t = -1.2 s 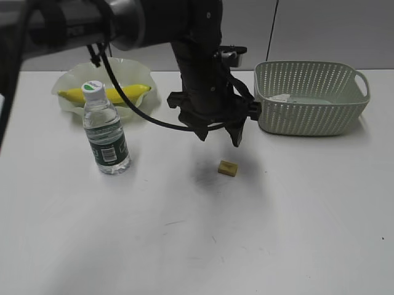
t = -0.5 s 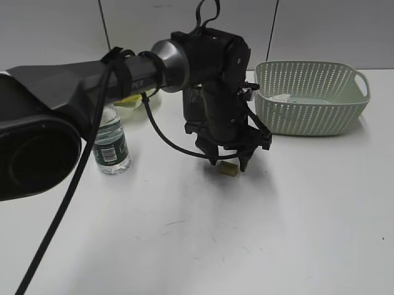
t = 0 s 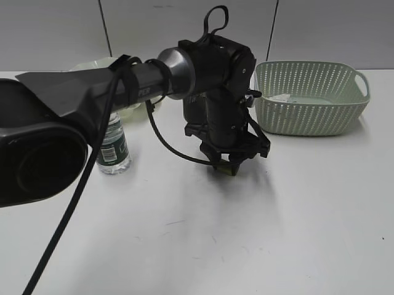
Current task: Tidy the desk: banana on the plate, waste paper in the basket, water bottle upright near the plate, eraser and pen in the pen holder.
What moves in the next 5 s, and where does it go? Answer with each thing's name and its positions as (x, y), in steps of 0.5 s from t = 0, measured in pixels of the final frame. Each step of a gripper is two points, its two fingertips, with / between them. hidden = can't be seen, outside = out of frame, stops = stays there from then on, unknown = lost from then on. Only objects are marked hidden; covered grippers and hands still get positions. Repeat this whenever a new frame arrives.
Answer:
small yellow eraser: (227, 168) (230, 125) (207, 65) (206, 57) hidden hidden hidden hidden hidden hidden hidden
robot's left gripper: (219, 166)/(234, 170) (223, 123)/(239, 127) (200, 63)/(215, 67) (197, 60)/(211, 63) (197, 74)/(210, 77) (197, 64)/(214, 67) (180, 6)/(199, 9) outside outside outside outside

